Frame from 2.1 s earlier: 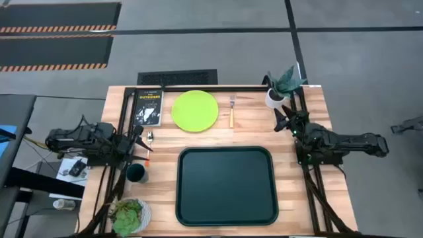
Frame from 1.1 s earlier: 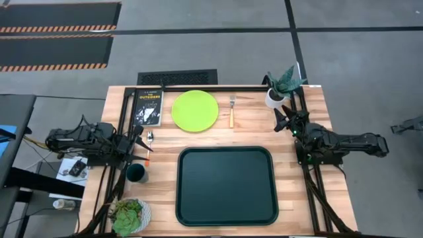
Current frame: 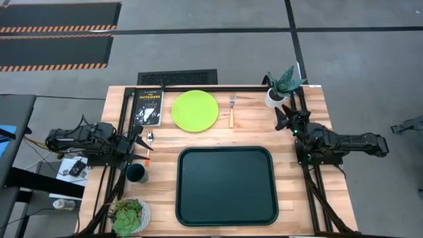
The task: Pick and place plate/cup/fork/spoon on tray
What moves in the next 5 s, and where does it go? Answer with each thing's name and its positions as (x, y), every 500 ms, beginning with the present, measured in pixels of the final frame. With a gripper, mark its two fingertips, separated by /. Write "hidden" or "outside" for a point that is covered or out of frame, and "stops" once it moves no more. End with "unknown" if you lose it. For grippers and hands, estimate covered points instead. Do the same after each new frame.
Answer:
robot's left gripper: (153, 151)/(150, 159) (154, 151)/(150, 159) (154, 150)/(151, 158) (157, 139)/(155, 147) (156, 137)/(155, 144) (151, 119)/(150, 125) (147, 108)/(148, 111) (154, 125)/(158, 132) (142, 138)/(144, 146) (141, 147)/(142, 161) (139, 154)/(138, 168)
robot's right gripper: (275, 107)/(282, 105) (275, 107)/(282, 105) (275, 107)/(283, 104) (276, 106)/(278, 106) (269, 113)/(272, 112) (267, 118)/(269, 116) stops

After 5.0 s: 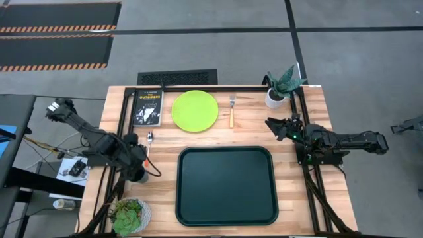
robot's left gripper: (139, 154)/(138, 168) (141, 155)/(139, 169) (142, 156)/(141, 170) (146, 150)/(150, 163) (158, 109)/(169, 117) (170, 89)/(179, 94) (173, 97)/(183, 102) (176, 103)/(185, 106) (178, 106)/(184, 108) (184, 108)/(184, 108) (184, 104)/(184, 104)

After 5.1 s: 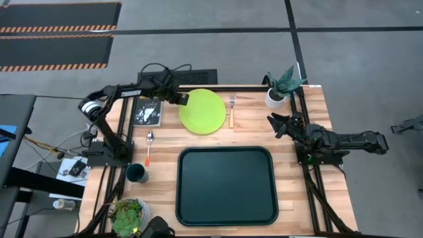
lime green plate: (202, 111) (211, 124) (220, 138) (229, 160) (237, 172) (239, 177) (243, 188) (244, 191) stops
robot's left gripper: (184, 102)/(184, 102) (191, 102)/(191, 102) (202, 120)/(202, 120) (214, 140)/(214, 140) (225, 151)/(225, 151) (229, 156)/(229, 156) (234, 166)/(234, 166) stops

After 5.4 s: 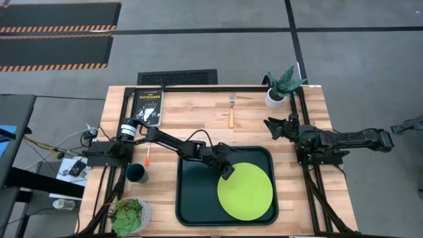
robot's left gripper: (232, 167)/(234, 170) (234, 166)/(237, 170) (236, 166)/(238, 169) (235, 165)/(237, 168) (235, 167)/(235, 168) (230, 164)/(230, 164) (228, 164)/(228, 164) (229, 164)/(229, 164) (227, 164)/(228, 164) (217, 145)/(220, 148) (163, 140)/(167, 149)

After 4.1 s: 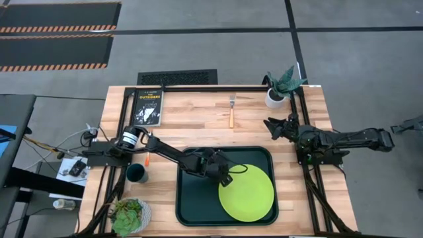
dark teal cup: (137, 174) (137, 174) (137, 174) (137, 174) (137, 174) (137, 174) (138, 173) (139, 172) (145, 167) (163, 155) (179, 143)
robot's left gripper: (227, 163)/(227, 163) (208, 138)/(211, 143) (160, 144)/(163, 153) (147, 157)/(150, 165) (143, 158)/(145, 167) (140, 158)/(140, 167) (139, 163)/(139, 165) (138, 164)/(138, 165) (142, 160)/(142, 160) (159, 149)/(159, 149) (172, 138)/(172, 138)

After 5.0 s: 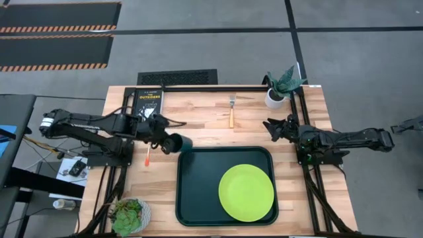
dark teal cup: (179, 143) (199, 141) (210, 141) (213, 142) (217, 143) (218, 147) (219, 153) (220, 156) (222, 155) stops
robot's left gripper: (172, 138)/(172, 138) (191, 134)/(191, 134) (213, 131)/(213, 131) (215, 131)/(215, 131) (215, 133)/(215, 133) (217, 142)/(217, 142) (218, 146)/(218, 146) (217, 149)/(217, 149) (218, 145)/(219, 150) (218, 143)/(219, 151) (219, 142)/(221, 149)

